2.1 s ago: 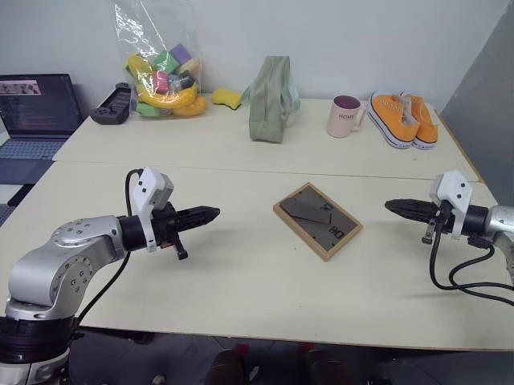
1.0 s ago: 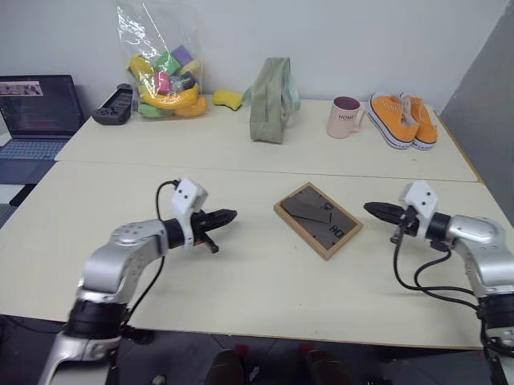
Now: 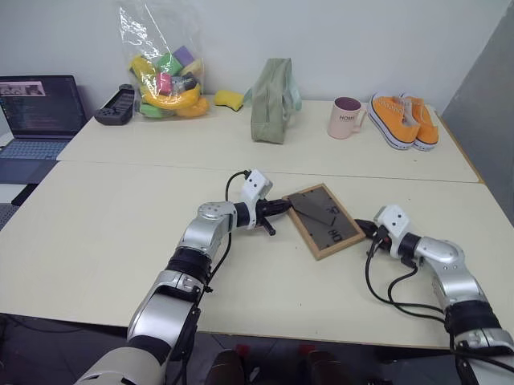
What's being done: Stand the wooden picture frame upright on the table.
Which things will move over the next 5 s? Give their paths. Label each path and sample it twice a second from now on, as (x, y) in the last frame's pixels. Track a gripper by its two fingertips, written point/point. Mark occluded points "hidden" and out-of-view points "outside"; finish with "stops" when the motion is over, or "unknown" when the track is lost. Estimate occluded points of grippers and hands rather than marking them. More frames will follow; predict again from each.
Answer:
wooden picture frame: (324, 221) (315, 225) (308, 229) (300, 228) (300, 228) (289, 225) (272, 218) (270, 215) (271, 202) (262, 156) (268, 155)
left gripper: (292, 205)/(290, 202) (272, 206)/(270, 206) (248, 209)/(247, 211) (256, 212)/(251, 216) (263, 217)/(253, 225) (267, 221)/(255, 230) (267, 221)/(255, 230) (267, 219)/(258, 226) (262, 209)/(258, 212) (254, 175)/(249, 176) (256, 184)/(249, 180)
right gripper: (353, 222)/(354, 220) (346, 232)/(347, 230) (342, 237)/(343, 234) (337, 239)/(338, 236) (330, 239)/(331, 237) (314, 237)/(315, 235) (294, 234)/(295, 232) (294, 233)/(295, 231) (305, 231)/(306, 229) (327, 210)/(329, 207) (339, 132)/(346, 123)

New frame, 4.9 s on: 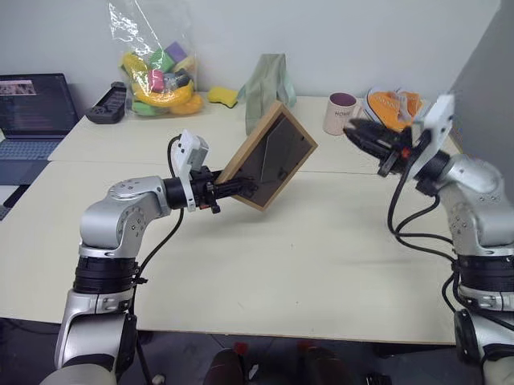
wooden picture frame: (267, 156) (273, 155) (279, 154) (285, 148) (282, 151) (271, 172) (285, 194) (290, 193) (290, 193) (284, 194) (270, 193)
left gripper: (255, 184)/(248, 180) (261, 183)/(254, 179) (267, 183)/(260, 178) (273, 175)/(265, 171) (268, 174)/(261, 172) (259, 188)/(254, 191) (273, 206)/(268, 209) (279, 205)/(274, 209) (278, 202)/(272, 207) (268, 204)/(256, 206) (244, 216)/(227, 205)
right gripper: (344, 130)/(349, 120) (321, 143)/(332, 132) (298, 155)/(315, 144) (296, 171)/(313, 158) (326, 192)/(335, 175) (346, 201)/(349, 184) (323, 195)/(324, 180) (314, 192)/(312, 175) (314, 189)/(312, 172) (308, 193)/(306, 177) (292, 199)/(293, 181)

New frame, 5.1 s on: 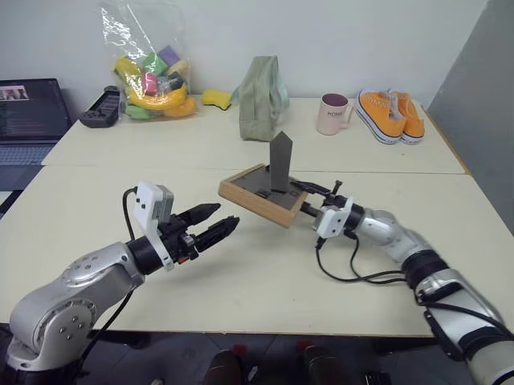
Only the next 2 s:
wooden picture frame: (267, 192) (251, 190) (263, 193) (266, 195) (267, 197)
left gripper: (239, 218)/(221, 205) (222, 226)/(198, 213) (223, 221)/(199, 207) stops
right gripper: (289, 201)/(290, 182) (255, 224)/(266, 213) (262, 223)/(272, 216) (274, 231)/(284, 218) (288, 242)/(297, 222)

